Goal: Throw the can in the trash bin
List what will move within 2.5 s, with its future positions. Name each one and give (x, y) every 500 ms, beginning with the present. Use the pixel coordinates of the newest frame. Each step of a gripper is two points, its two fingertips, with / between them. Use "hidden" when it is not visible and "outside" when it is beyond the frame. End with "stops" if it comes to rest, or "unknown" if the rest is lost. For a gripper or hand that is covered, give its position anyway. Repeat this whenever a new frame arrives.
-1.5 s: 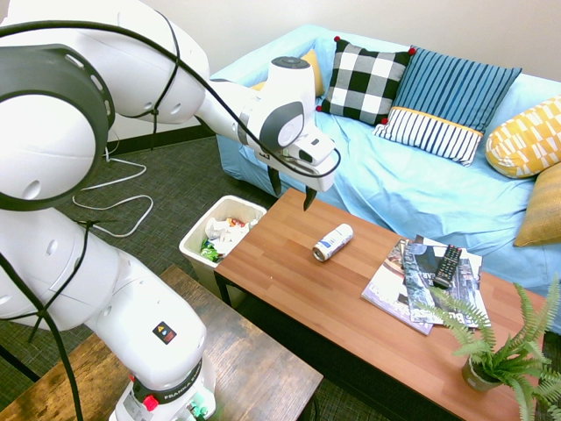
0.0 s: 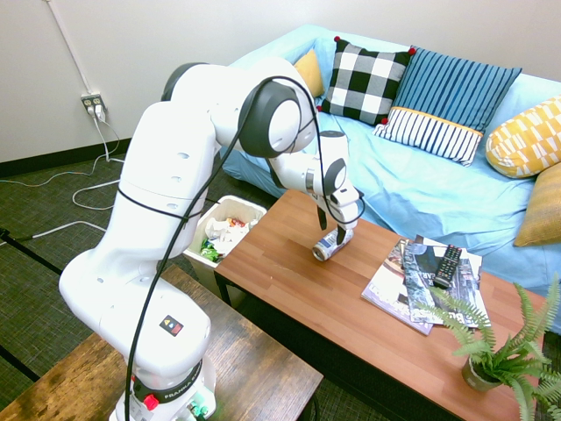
white and blue can: (333, 242) (333, 242) (330, 242) (308, 208) (250, 193) (230, 210)
gripper: (340, 244)/(326, 230) (345, 248)/(332, 234) (343, 248)/(332, 236) (323, 209)/(315, 204) (257, 194)/(249, 192) (242, 209)/(234, 208)

